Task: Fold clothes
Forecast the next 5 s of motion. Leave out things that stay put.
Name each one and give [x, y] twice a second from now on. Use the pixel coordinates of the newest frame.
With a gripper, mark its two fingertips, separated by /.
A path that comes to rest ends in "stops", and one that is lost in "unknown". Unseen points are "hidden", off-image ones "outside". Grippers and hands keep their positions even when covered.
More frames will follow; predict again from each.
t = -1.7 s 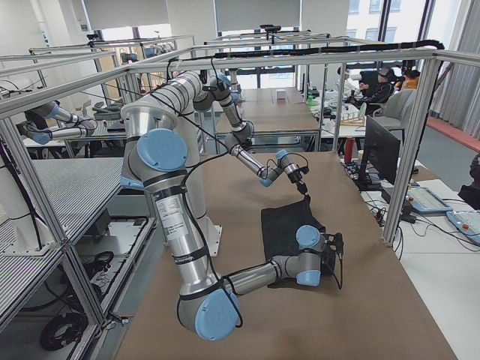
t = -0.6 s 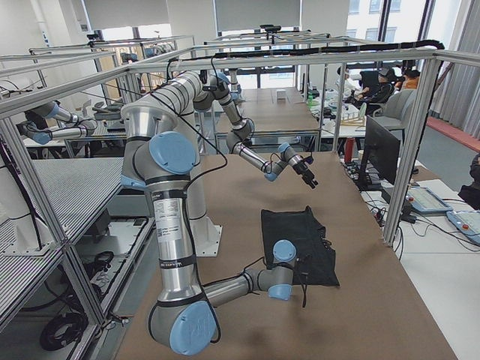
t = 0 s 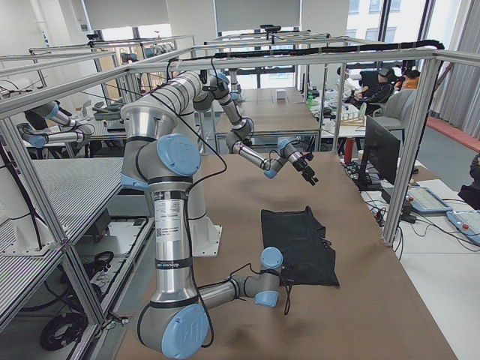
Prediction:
black garment: [297, 248] [297, 248] [297, 248] [297, 248] [297, 248] [297, 247] [289, 245] [279, 243] [275, 242] [272, 241] [271, 242]
left gripper: [281, 290]/[281, 283] [278, 288]/[278, 283] [275, 286]/[275, 282] [272, 284]/[272, 281] [271, 280]/[271, 278] [271, 276]/[271, 274] [259, 267]/[259, 264] [243, 256]/[243, 253] [240, 257]/[240, 254] [238, 260]/[238, 256] [269, 265]/[269, 259]
right gripper: [313, 185]/[318, 180] [313, 186]/[318, 180] [312, 186]/[318, 181] [312, 187]/[317, 181] [312, 187]/[318, 182] [313, 187]/[319, 182] [313, 187]/[319, 182] [313, 187]/[319, 182] [313, 188]/[319, 183] [313, 189]/[319, 184] [297, 191]/[303, 189]

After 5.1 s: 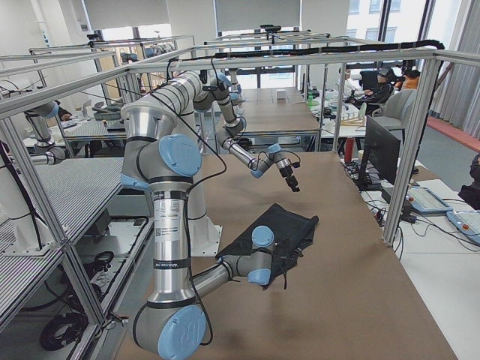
black garment: [271, 242] [271, 242] [271, 242] [271, 242] [271, 242] [272, 242] [272, 242] [277, 240] [288, 235] [294, 236] [299, 240]
left gripper: [275, 265]/[275, 260] [279, 265]/[279, 260] [283, 265]/[283, 260] stops
right gripper: [293, 192]/[300, 191] [287, 196]/[293, 195] [281, 200]/[286, 199] [275, 204]/[280, 203] [276, 205]/[278, 204] [277, 203]/[280, 203] [278, 202]/[281, 202] [285, 202]/[288, 201] [303, 202]/[305, 201] [317, 206]/[320, 204] [331, 210]/[333, 208]

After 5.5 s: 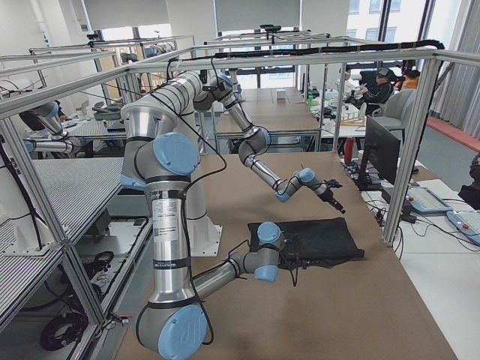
left gripper: [287, 265]/[287, 261] [293, 261]/[293, 256] [294, 254]/[297, 252] [297, 249]/[300, 247] [304, 249]/[308, 247] [311, 249]/[315, 247] [310, 254]/[313, 252] [309, 258]/[312, 256] stops
right gripper: [343, 214]/[346, 211] [346, 208]/[349, 205] [342, 206]/[345, 203] [340, 203]/[343, 200] stops

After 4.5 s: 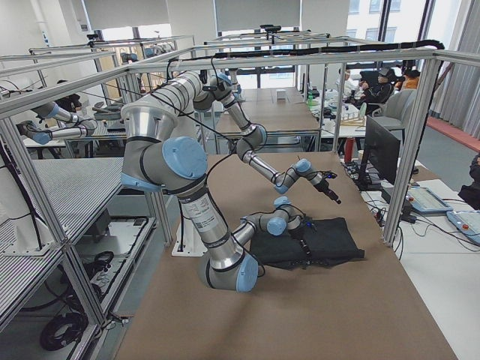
left gripper: [310, 257]/[311, 256] [311, 259]/[313, 258] [313, 261]/[315, 260] [317, 262]/[318, 261] [320, 264]/[322, 263] [323, 267]/[326, 265] [326, 269]/[329, 268] [329, 266]/[332, 264] [332, 258]/[335, 256] [334, 251]/[338, 249] [336, 258]/[340, 256]
right gripper: [338, 205]/[341, 202] [338, 205]/[341, 202] [337, 206]/[340, 203] [337, 207]/[340, 204] [337, 208]/[340, 205] [336, 209]/[339, 206] [336, 210]/[339, 207] [337, 206]/[340, 203] [338, 200]/[341, 197] [339, 194]/[342, 191] [340, 192]/[343, 189]

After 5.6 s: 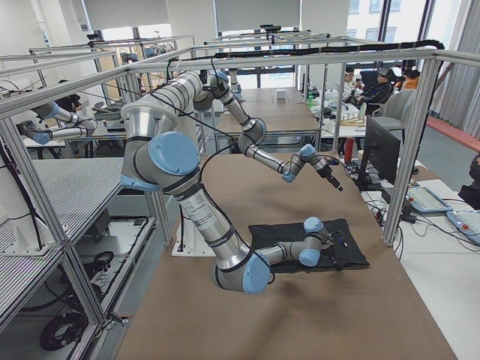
left gripper: [338, 272]/[342, 269] [324, 265]/[326, 262] [309, 258]/[311, 255] [295, 254]/[297, 250] [288, 259]/[290, 255] [281, 264]/[283, 260] [272, 265]/[274, 261] [263, 265]/[264, 261] [257, 267]/[259, 263] [252, 269]/[254, 266] [254, 262]/[256, 260]

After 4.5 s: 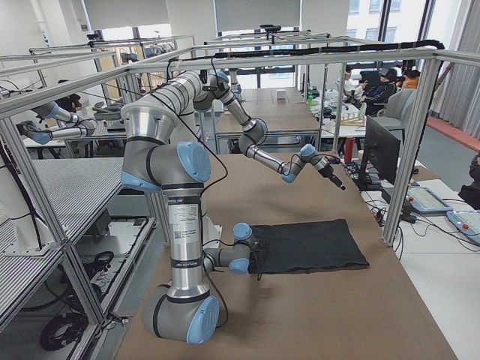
left gripper: [252, 269]/[253, 266] [254, 262]/[256, 259] [257, 255]/[258, 253] [259, 249]/[260, 246] [260, 245]/[260, 243] [260, 243]/[261, 241] [260, 243]/[261, 241] [260, 244]/[260, 241] [259, 244]/[260, 241] [255, 243]/[255, 241] [251, 242]/[251, 240]
right gripper: [343, 190]/[347, 187] [342, 191]/[345, 188] [341, 192]/[344, 189] [335, 193]/[338, 190] [303, 197]/[308, 194] [277, 202]/[284, 199] [270, 209]/[276, 206] [262, 216]/[268, 214] [256, 220]/[261, 219] [255, 216]/[260, 215] [255, 211]/[258, 210]

